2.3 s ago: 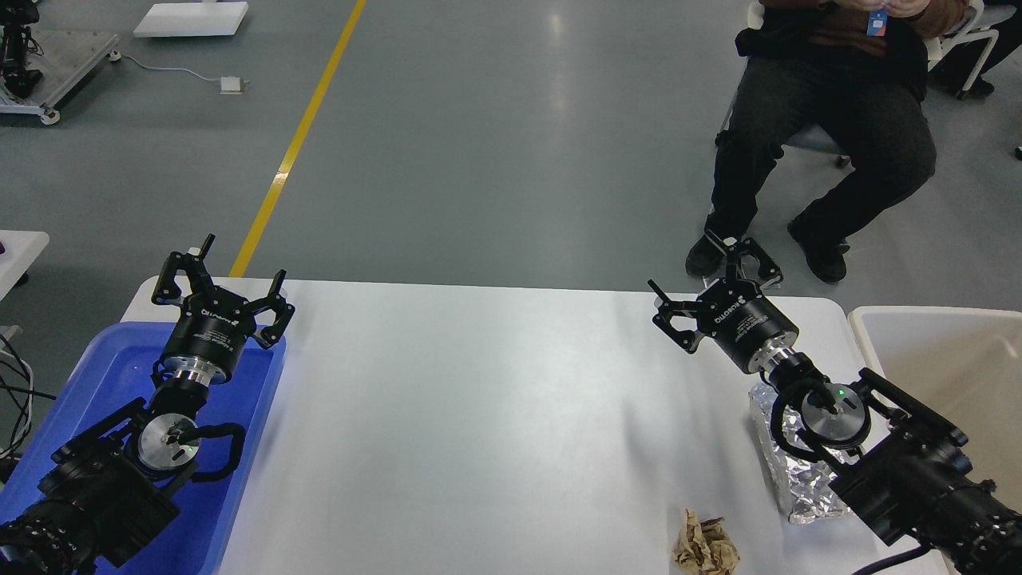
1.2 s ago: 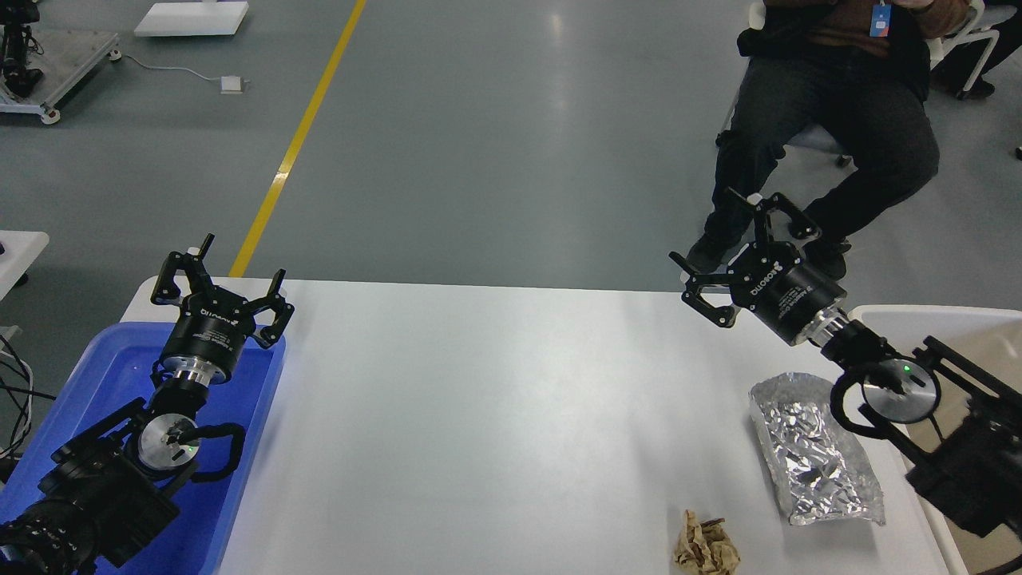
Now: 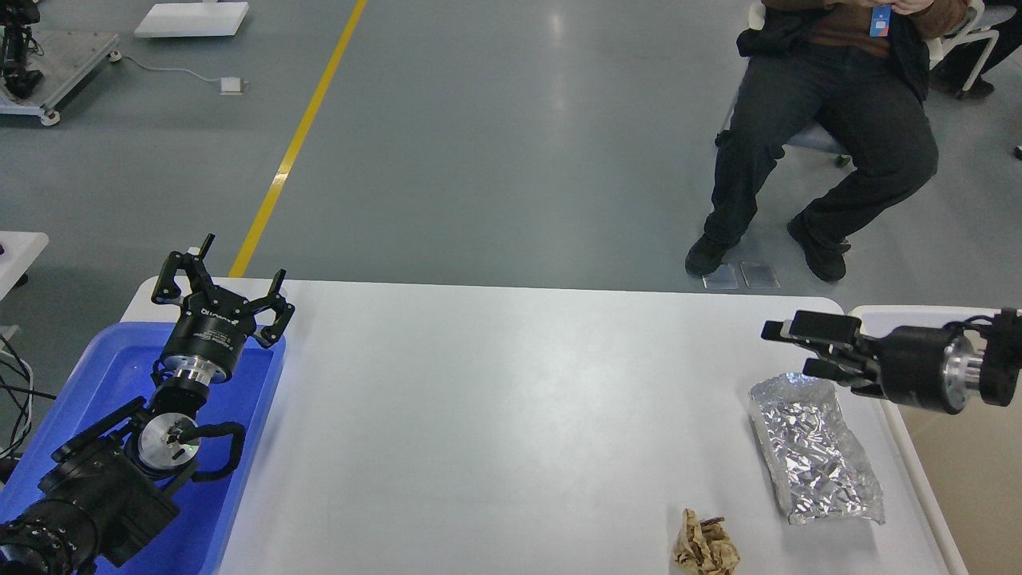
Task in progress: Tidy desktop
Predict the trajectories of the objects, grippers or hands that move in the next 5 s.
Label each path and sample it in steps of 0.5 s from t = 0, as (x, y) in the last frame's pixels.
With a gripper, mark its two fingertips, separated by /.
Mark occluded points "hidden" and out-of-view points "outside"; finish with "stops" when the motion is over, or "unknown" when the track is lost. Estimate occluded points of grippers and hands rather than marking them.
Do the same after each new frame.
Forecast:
silver foil bag: (814, 449) (814, 449) (814, 449) (814, 449) (814, 449) (814, 449) (814, 449) (816, 449) (827, 443) (832, 439) (872, 404)
robot's right gripper: (762, 316)/(797, 349) (778, 381)/(830, 383) (792, 398)/(846, 389) (803, 411)/(858, 405) (812, 403)/(865, 406) (813, 417)/(866, 421) (812, 421)/(859, 422) (828, 426)/(849, 426) (857, 427)/(857, 427) (854, 423)/(854, 423) (857, 399)/(857, 399)

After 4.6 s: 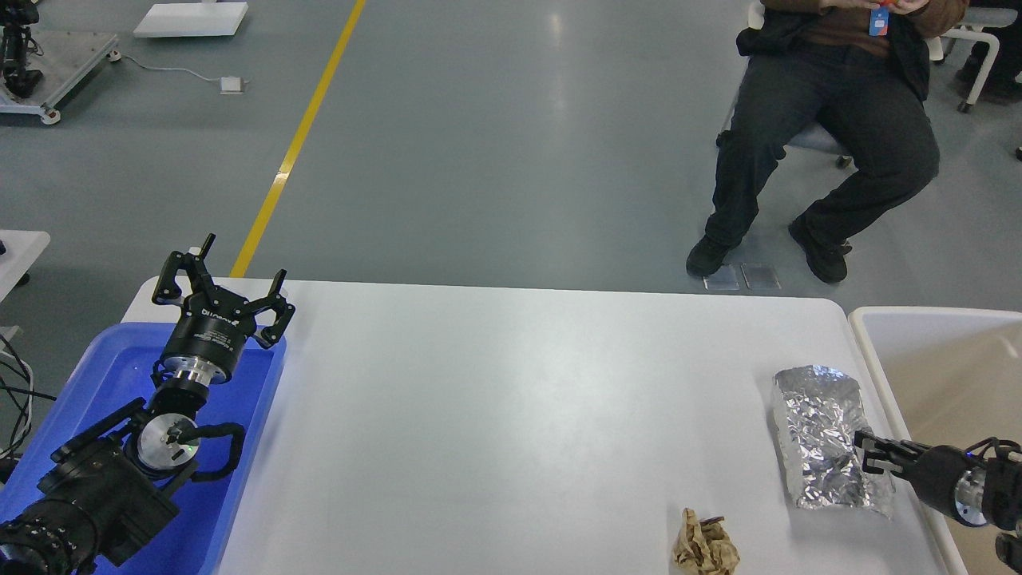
silver foil bag: (829, 439) (883, 396) (937, 352) (994, 386) (1004, 412) (1007, 442) (991, 465) hidden hidden hidden hidden
robot's right gripper: (849, 425)/(849, 425) (870, 388)/(870, 388) (965, 336)/(965, 336) outside outside outside outside outside outside (913, 179)/(877, 240) (846, 173)/(792, 229)

